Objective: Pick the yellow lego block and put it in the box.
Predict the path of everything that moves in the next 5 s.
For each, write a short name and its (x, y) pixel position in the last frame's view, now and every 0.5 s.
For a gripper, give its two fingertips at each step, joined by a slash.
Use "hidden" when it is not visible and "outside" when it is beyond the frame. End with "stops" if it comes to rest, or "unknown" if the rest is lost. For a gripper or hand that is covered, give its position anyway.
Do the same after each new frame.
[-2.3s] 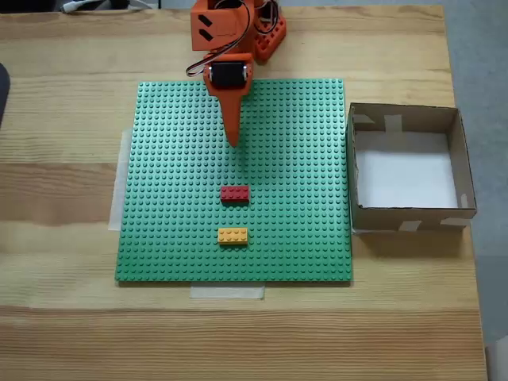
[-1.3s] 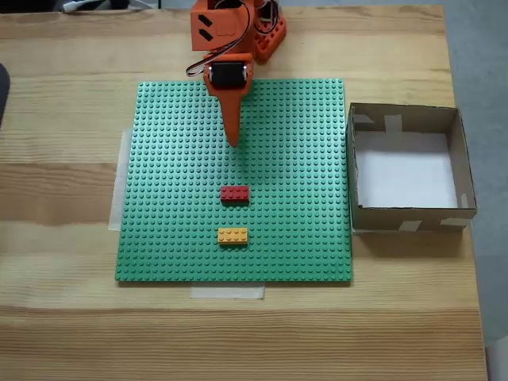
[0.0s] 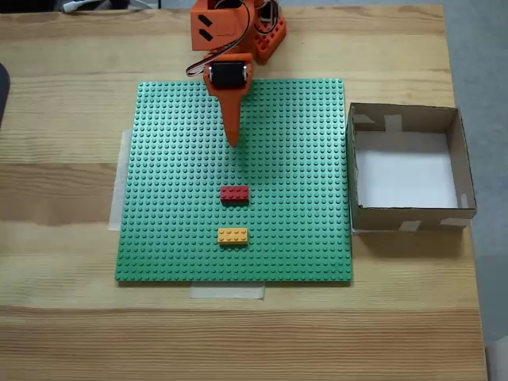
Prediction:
orange robot gripper: (233, 145)/(234, 143) (233, 145)/(234, 143) (233, 145)/(234, 143) (233, 145)/(234, 142) (235, 143)/(235, 141) (234, 133)/(235, 131) (227, 124)/(228, 122) (217, 133)/(218, 131) (220, 186)/(221, 179) (225, 226)/(226, 211) (227, 241)/(228, 219)

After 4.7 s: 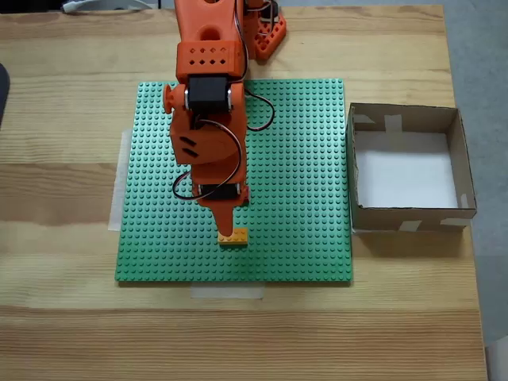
yellow lego block: (233, 236) (233, 236) (233, 236) (233, 236) (233, 236) (233, 236) (233, 236) (233, 234) (237, 223) (230, 208) (244, 166)
orange robot gripper: (227, 235)/(228, 217) (228, 244)/(228, 221) (231, 250)/(231, 225) (231, 254)/(232, 227) (231, 254)/(232, 228) (232, 254)/(232, 228) (233, 247)/(233, 229) (233, 244)/(233, 227) (237, 233)/(237, 216) (231, 217)/(230, 200) (245, 172)/(244, 159)

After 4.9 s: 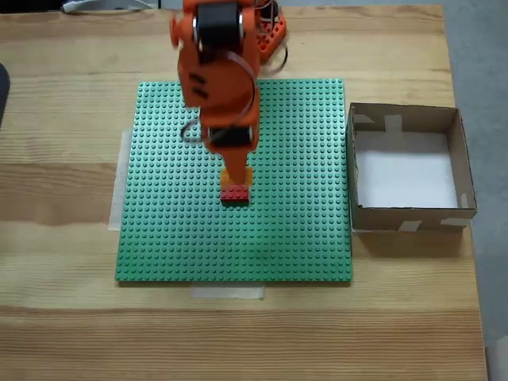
yellow lego block: (237, 177) (273, 120) (344, 85) (386, 96) (407, 131) (413, 154) (412, 169) (410, 171) (410, 176) (410, 184) (410, 184)
orange robot gripper: (237, 183)/(237, 170) (277, 125)/(272, 113) (352, 85)/(341, 79) (396, 96)/(381, 89) (419, 134)/(402, 124) (424, 157)/(408, 147) (422, 174)/(406, 163) (421, 176)/(405, 164) (424, 178)/(406, 164) (429, 178)/(411, 162) (424, 168)/(415, 161)

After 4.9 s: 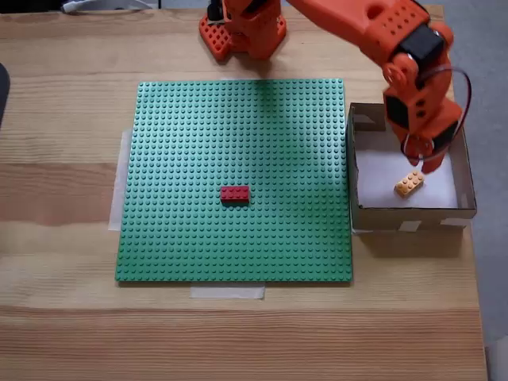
orange robot gripper: (425, 172)/(414, 164) (422, 151)/(418, 148) (384, 136)/(380, 134) (339, 125)/(336, 123) (284, 119)/(283, 117) (230, 114)/(231, 112) (210, 113)/(212, 112) (217, 127)/(218, 125) (224, 141)/(225, 139) (226, 143)/(228, 141) (229, 146)/(230, 143)

